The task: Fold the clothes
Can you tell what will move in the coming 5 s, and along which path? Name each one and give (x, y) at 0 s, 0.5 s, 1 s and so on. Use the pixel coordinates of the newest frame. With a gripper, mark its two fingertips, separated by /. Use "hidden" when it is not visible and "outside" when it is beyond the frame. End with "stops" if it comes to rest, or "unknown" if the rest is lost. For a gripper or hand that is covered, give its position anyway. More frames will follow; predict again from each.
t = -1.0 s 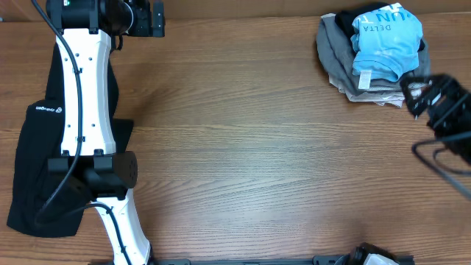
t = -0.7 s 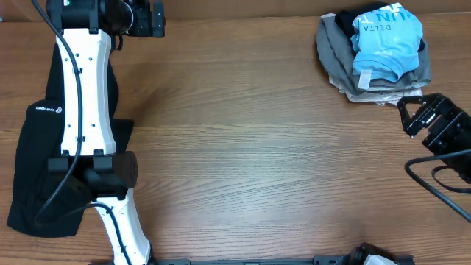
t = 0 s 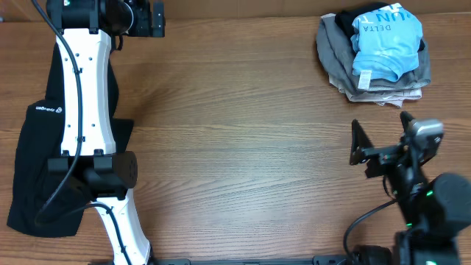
robot's left gripper: (124, 23)/(163, 22) (124, 23)/(163, 22) (124, 23)/(163, 22) (124, 23)/(163, 22) (124, 23)/(163, 22) (126, 23)/(166, 23) (144, 58)/(186, 62) (145, 80)/(187, 87) (135, 109)/(178, 119) (121, 143)/(163, 147) (126, 155)/(165, 156)
robot's right gripper: (352, 123)/(398, 115) (333, 148)/(371, 142) (335, 151)/(373, 146) stops

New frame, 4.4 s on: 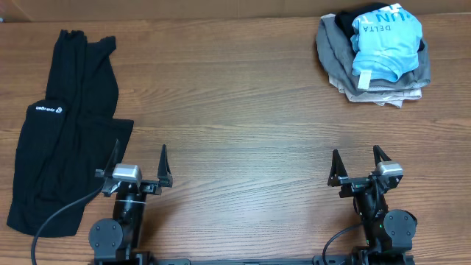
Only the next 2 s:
robot's left gripper: (120, 140)/(163, 145) (126, 155)/(166, 156) stops

